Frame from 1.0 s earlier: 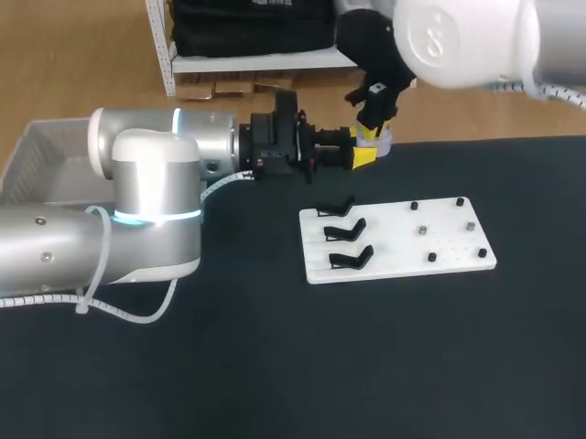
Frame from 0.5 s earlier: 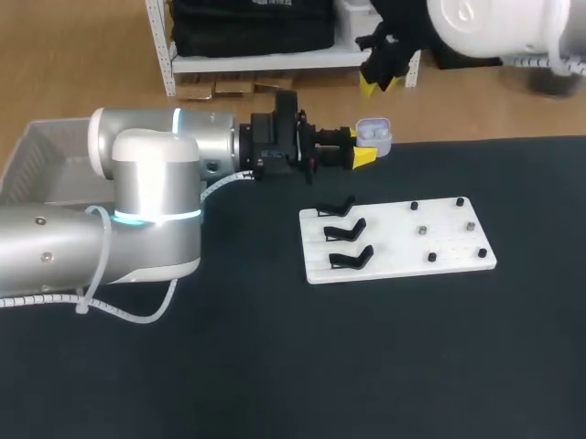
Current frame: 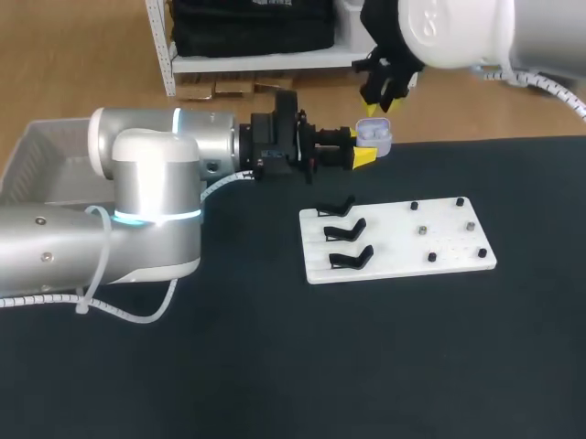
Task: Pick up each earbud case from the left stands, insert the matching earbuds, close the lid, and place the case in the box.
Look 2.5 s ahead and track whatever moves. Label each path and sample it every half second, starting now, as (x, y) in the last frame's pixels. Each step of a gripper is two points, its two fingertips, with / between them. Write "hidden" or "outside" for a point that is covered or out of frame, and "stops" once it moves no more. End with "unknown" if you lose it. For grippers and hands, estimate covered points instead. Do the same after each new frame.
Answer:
lavender earbud case: (374, 138) (375, 142) (347, 124) (242, 109) (165, 135) (126, 156)
robot's left gripper: (372, 142)/(375, 152) (373, 144)/(375, 153) (354, 127)/(356, 136) (246, 103)/(249, 114) (127, 145)/(132, 152) (128, 161)/(133, 168)
robot's right gripper: (372, 113)/(385, 111) (376, 127)/(390, 124) (402, 123)/(434, 131) (399, 124)/(450, 139) stops

